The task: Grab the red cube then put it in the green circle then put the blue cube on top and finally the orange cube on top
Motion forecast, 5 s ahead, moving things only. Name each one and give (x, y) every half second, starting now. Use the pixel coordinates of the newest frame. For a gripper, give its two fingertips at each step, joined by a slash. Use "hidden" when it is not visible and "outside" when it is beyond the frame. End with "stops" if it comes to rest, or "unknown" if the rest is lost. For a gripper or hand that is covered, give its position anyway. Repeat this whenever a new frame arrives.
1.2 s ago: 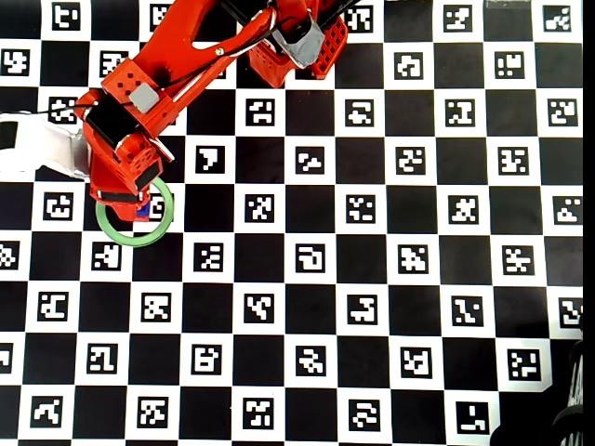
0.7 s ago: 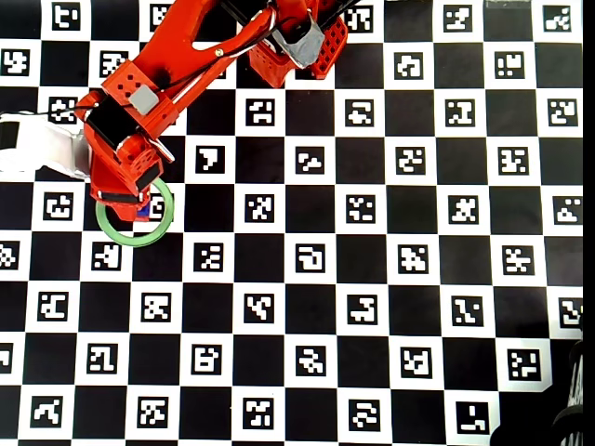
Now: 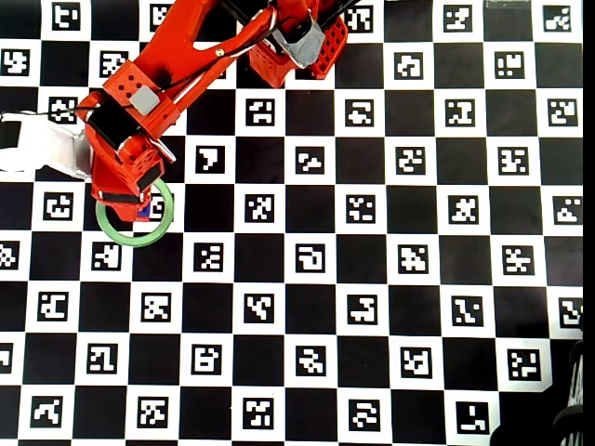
red robot gripper: (130, 218)/(134, 186) (123, 255)/(133, 186) (130, 234)/(145, 163) (138, 214)/(157, 139) (172, 197)/(188, 136) (222, 181)/(233, 145) (272, 164)/(277, 154) (285, 162)/(288, 152) (297, 160)/(299, 149) stops

